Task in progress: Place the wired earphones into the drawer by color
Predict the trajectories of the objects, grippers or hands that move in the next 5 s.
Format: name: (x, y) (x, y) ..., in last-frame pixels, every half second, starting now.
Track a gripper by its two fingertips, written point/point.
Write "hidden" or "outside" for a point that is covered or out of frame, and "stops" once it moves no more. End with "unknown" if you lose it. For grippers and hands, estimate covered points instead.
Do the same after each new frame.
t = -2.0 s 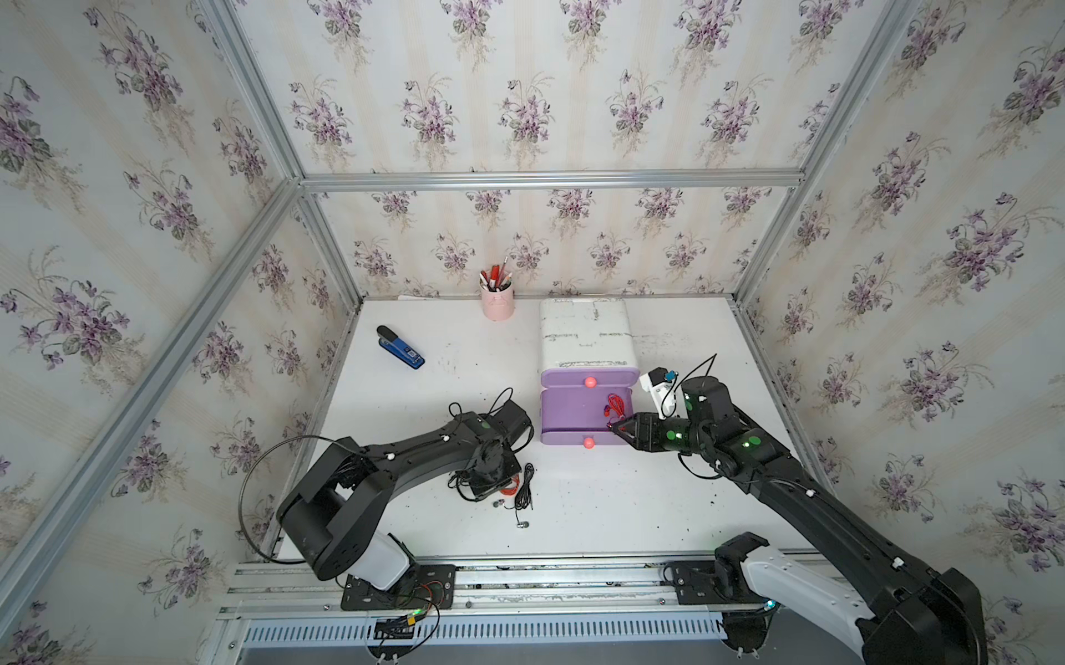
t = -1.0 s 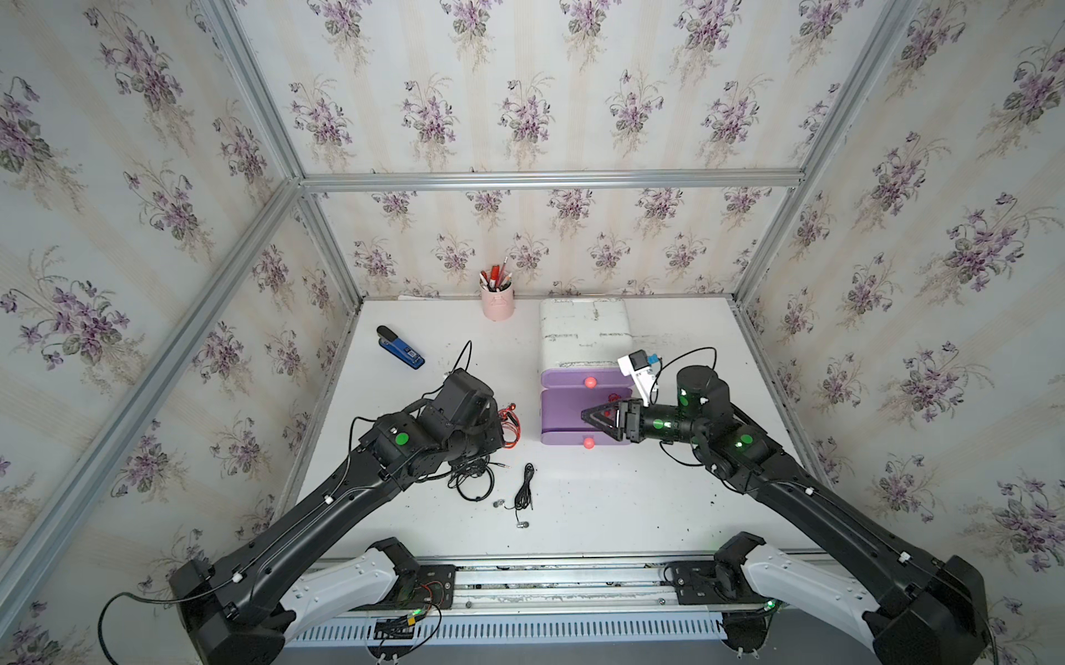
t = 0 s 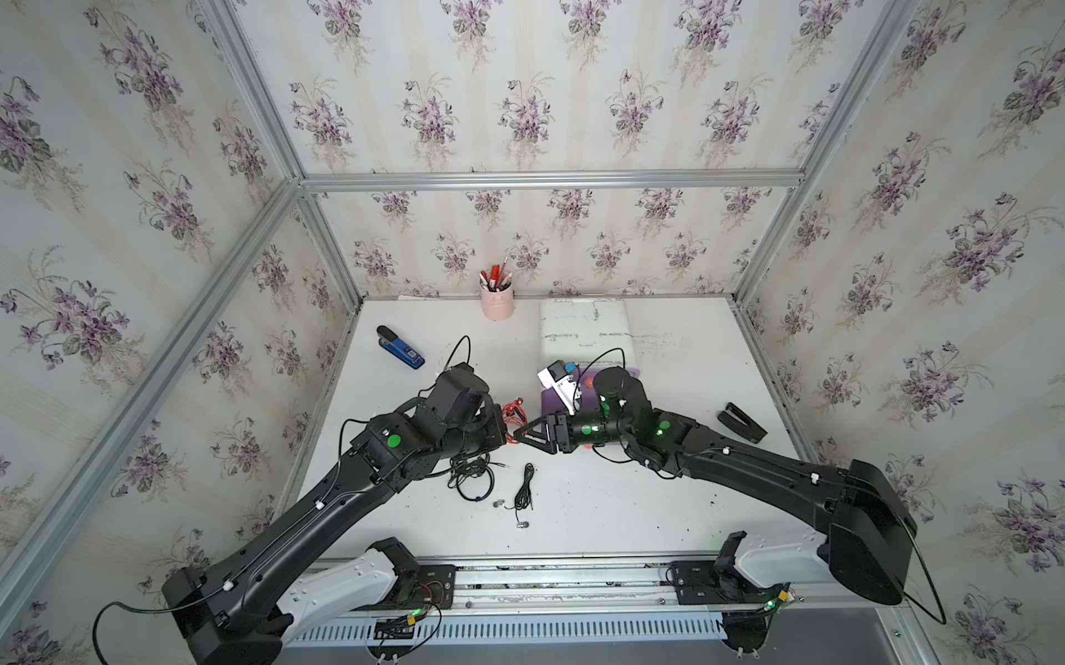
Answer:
red wired earphones: (513, 421) (515, 421) (533, 418) (578, 413) stops
robot's left gripper: (505, 428)/(506, 428) (509, 428)/(509, 427) (502, 428)/(525, 420) (497, 428)/(523, 420) (498, 430)/(524, 422) (496, 434)/(522, 426) (493, 438)/(520, 430) (495, 444)/(522, 436) (509, 448)/(533, 441) (550, 477)/(562, 476) (565, 479)/(566, 479)
robot's right gripper: (515, 436)/(525, 430) (518, 430)/(519, 429) (535, 422)/(537, 422) (588, 416)/(589, 415) (595, 418)/(596, 418) (596, 418)/(598, 418) (596, 417)/(598, 416) (595, 415)/(601, 414) (594, 412)/(606, 409) (597, 380)/(612, 376) (612, 298)/(626, 299)

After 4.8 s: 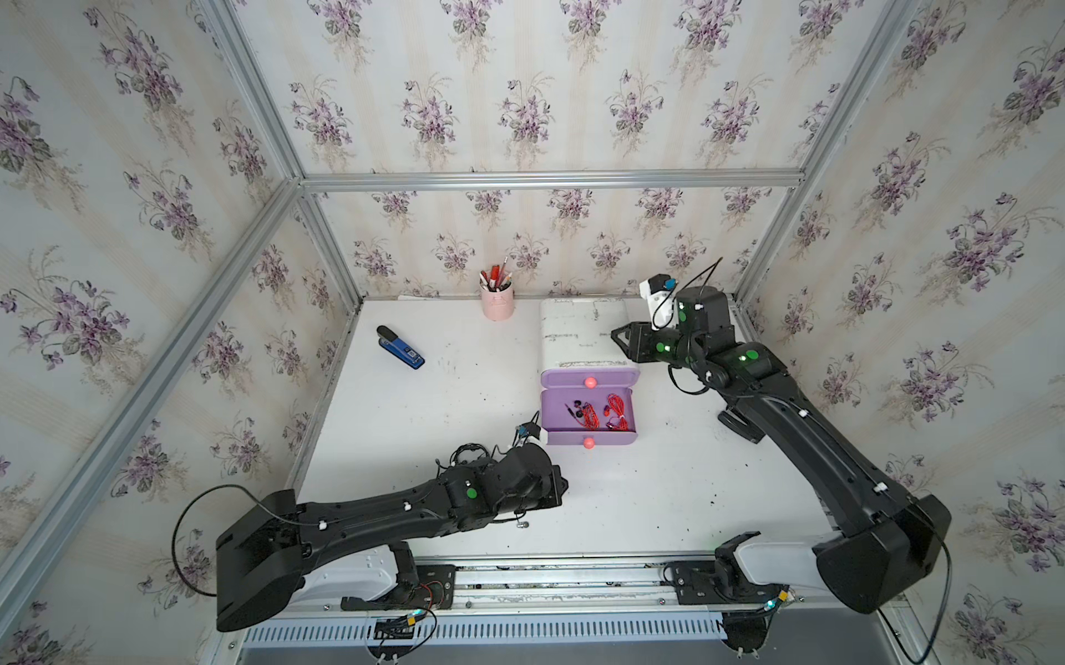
purple drawer with pink knob: (587, 416) (587, 416) (587, 416) (587, 411) (587, 403) (587, 394) stops
robot's left gripper: (566, 484)/(567, 484) (571, 467)/(571, 467) (570, 457)/(571, 457) (568, 439)/(568, 439) (564, 418)/(564, 418) (561, 403)/(561, 402) (556, 404)/(556, 403) (547, 413)/(547, 413) (529, 362)/(536, 360) (540, 383)/(551, 383) (548, 369)/(560, 369)
robot's right gripper: (611, 334)/(624, 334) (610, 267)/(628, 272) (600, 276)/(617, 280) (597, 289)/(613, 292) (595, 289)/(611, 291) (595, 289)/(610, 292) (594, 289)/(610, 292) (631, 277)/(649, 282) (657, 389)/(669, 400) (619, 444)/(629, 456) (590, 447)/(601, 457)

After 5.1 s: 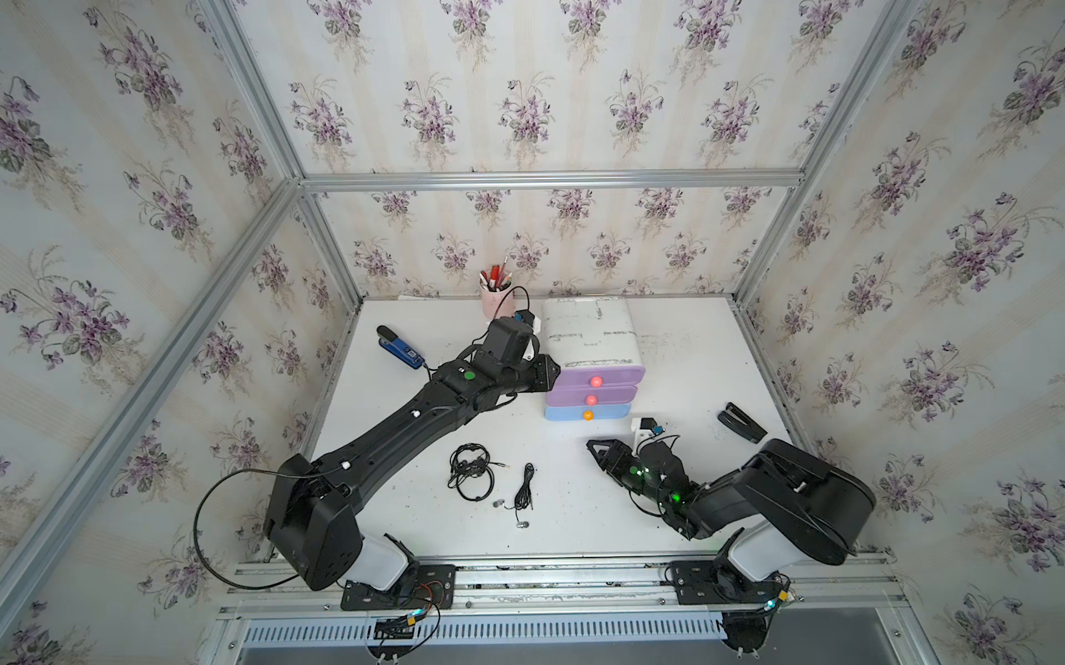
robot's left gripper: (547, 370)/(559, 369) (542, 368)/(553, 367) (538, 370)/(550, 369) (538, 372)/(550, 371) (538, 372)/(550, 371) (535, 371)/(549, 369) (540, 411)/(555, 410) (553, 417)/(564, 415) (547, 409)/(551, 408) (553, 401)/(557, 400) (551, 401)/(557, 399)
robot's right gripper: (588, 444)/(598, 453) (588, 434)/(595, 444) (586, 422)/(591, 432) (585, 414)/(590, 424) (584, 411)/(587, 419) (584, 412)/(586, 417) (586, 416)/(587, 421) (586, 418)/(588, 423) stops

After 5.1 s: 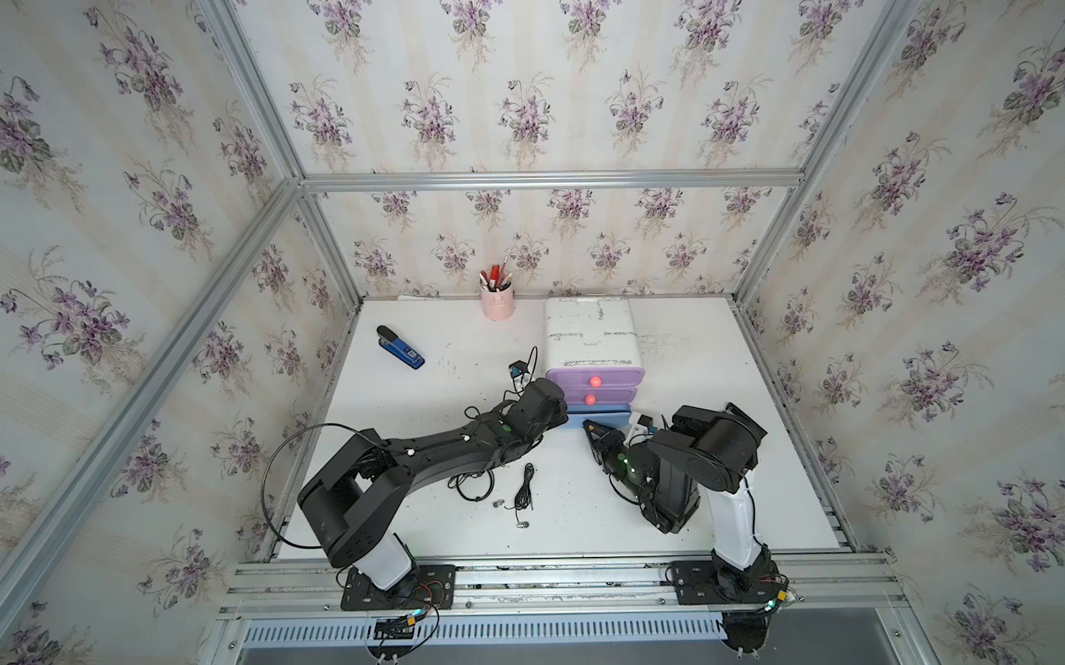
blue drawer with orange knob: (589, 412) (590, 424) (588, 431) (585, 436) stops
robot's left gripper: (551, 402)/(556, 400) (550, 403)/(556, 401) (550, 404)/(555, 402) (551, 405)/(556, 403) (546, 409)/(556, 405) (524, 410)/(542, 404) (458, 449)/(485, 439) (465, 457)/(487, 447) (469, 454)/(489, 441) (469, 451)/(483, 441) (479, 443)/(481, 442)
robot's right gripper: (586, 428)/(588, 433) (588, 448)/(590, 453) (587, 460)/(589, 465) (585, 467)/(587, 472) (575, 468)/(580, 482) (578, 464)/(579, 478) (564, 424)/(568, 432) (577, 449)/(596, 451) (570, 449)/(590, 449) (560, 429)/(582, 427) (562, 421)/(585, 418)

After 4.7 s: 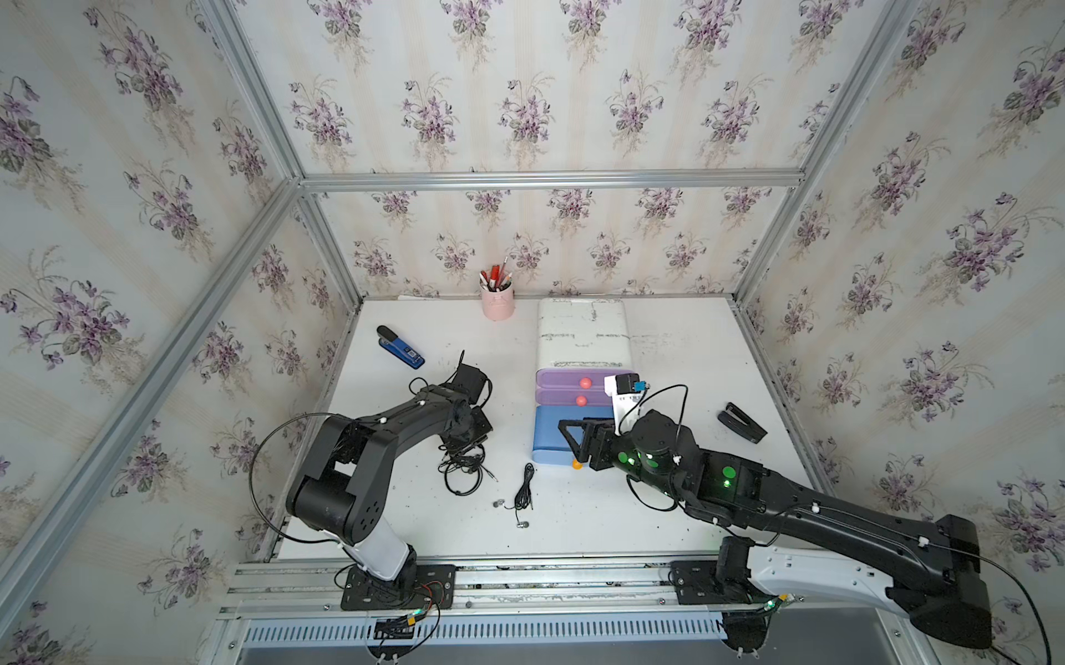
coiled black wired earphones: (466, 454) (464, 440) (471, 430) (514, 430) (556, 433) (563, 434) (569, 436) (574, 437) (577, 437) (577, 437) hidden
robot's left gripper: (474, 446)/(480, 442) (482, 436)/(484, 435) (482, 412)/(483, 412) (541, 427)/(542, 426) (579, 425)/(581, 425) (582, 431)/(584, 430) (578, 427)/(587, 425) (572, 422)/(591, 417) (517, 424)/(540, 418) (457, 467)/(483, 460) (444, 475)/(466, 459)
robot's right gripper: (560, 423)/(583, 421) (564, 418)/(586, 416) (571, 409)/(593, 409) (596, 389)/(619, 392) (611, 392)/(634, 395) (613, 395)/(636, 399) (613, 400)/(636, 404) (614, 402)/(636, 406) (602, 406)/(623, 408) (569, 434)/(590, 430) (560, 436)/(581, 430)

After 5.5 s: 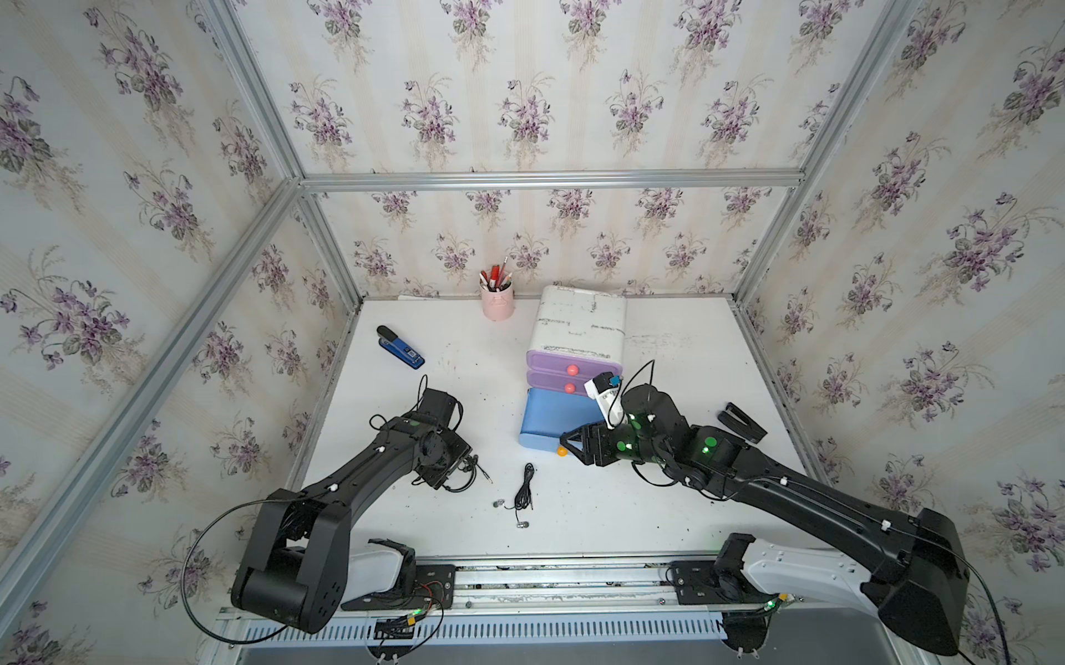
coiled black wired earphones: (459, 472) (458, 473) (456, 474) (449, 462) (457, 443) (478, 438) (496, 437) stops
robot's left gripper: (446, 476)/(464, 455) (445, 475)/(462, 454) (447, 471)/(457, 460) (453, 452)/(454, 450) (460, 431)/(461, 430) (487, 420)/(489, 419) (504, 424)/(506, 422) stops
robot's right gripper: (561, 440)/(582, 433) (561, 442)/(581, 436) (561, 442)/(581, 435) (562, 441)/(583, 434) (554, 439)/(574, 431) (510, 448)/(526, 433) (501, 448)/(515, 434) (506, 438)/(516, 429) (510, 435)/(515, 431) (506, 439)/(509, 437) (505, 441)/(505, 440)

